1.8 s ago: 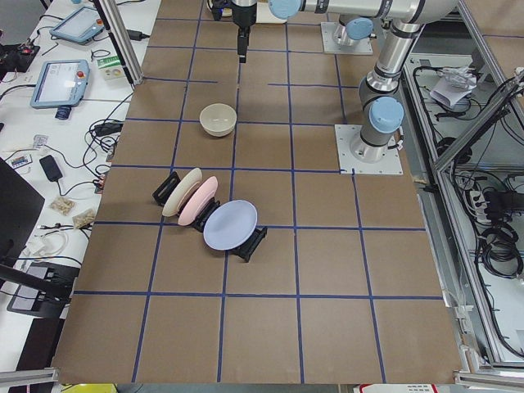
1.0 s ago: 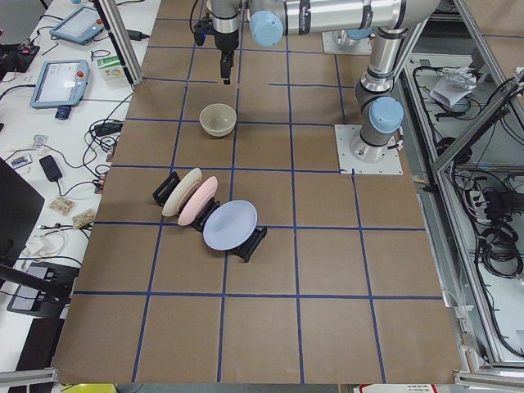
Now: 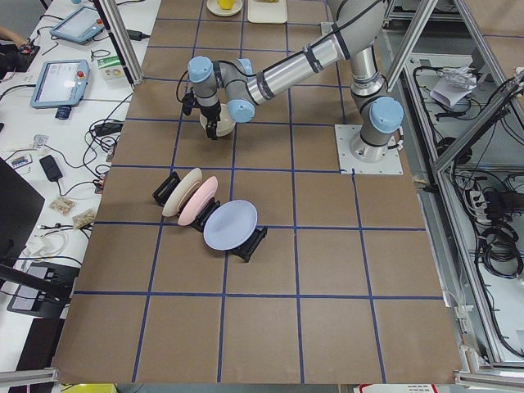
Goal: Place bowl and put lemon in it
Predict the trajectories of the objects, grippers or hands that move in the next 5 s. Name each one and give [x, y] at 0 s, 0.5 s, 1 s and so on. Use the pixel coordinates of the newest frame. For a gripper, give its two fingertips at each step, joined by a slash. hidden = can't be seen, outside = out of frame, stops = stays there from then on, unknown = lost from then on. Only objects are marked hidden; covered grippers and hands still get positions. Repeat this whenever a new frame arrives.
cream bowl: [218, 120] [217, 119] [217, 119] [219, 108] [222, 87] [227, 80] [233, 76] stops
right gripper (near arm): [213, 139]/[213, 131] [214, 138]/[214, 131] [214, 136]/[214, 132] [216, 124]/[216, 121] [220, 102]/[220, 99] [225, 94]/[225, 91] [231, 89]/[231, 86] [227, 87]/[226, 83] [222, 85]/[221, 81] [222, 81]/[221, 76] [228, 74]/[228, 69]
left gripper (far arm): outside outside outside outside outside outside [224, 7]/[227, 2] [225, 14]/[228, 10] [226, 22]/[229, 17] [228, 35]/[230, 29] [229, 54]/[232, 48]

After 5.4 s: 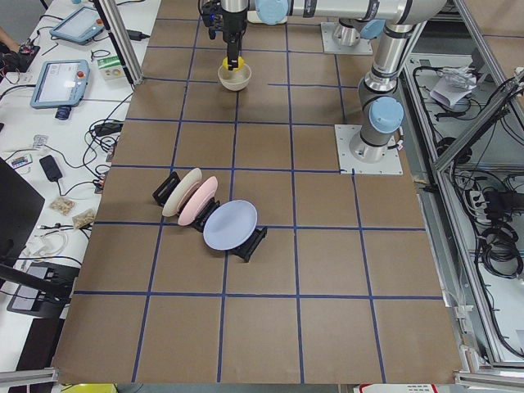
yellow lemon: [233, 63] [233, 69] [234, 72] [235, 74] stops
left gripper (far arm): [231, 69]/[234, 61] [229, 74]/[234, 67] [230, 78]/[235, 69] [232, 81]/[236, 71] [231, 76]/[235, 67] [232, 70]/[236, 62] [235, 62]/[238, 55] stops

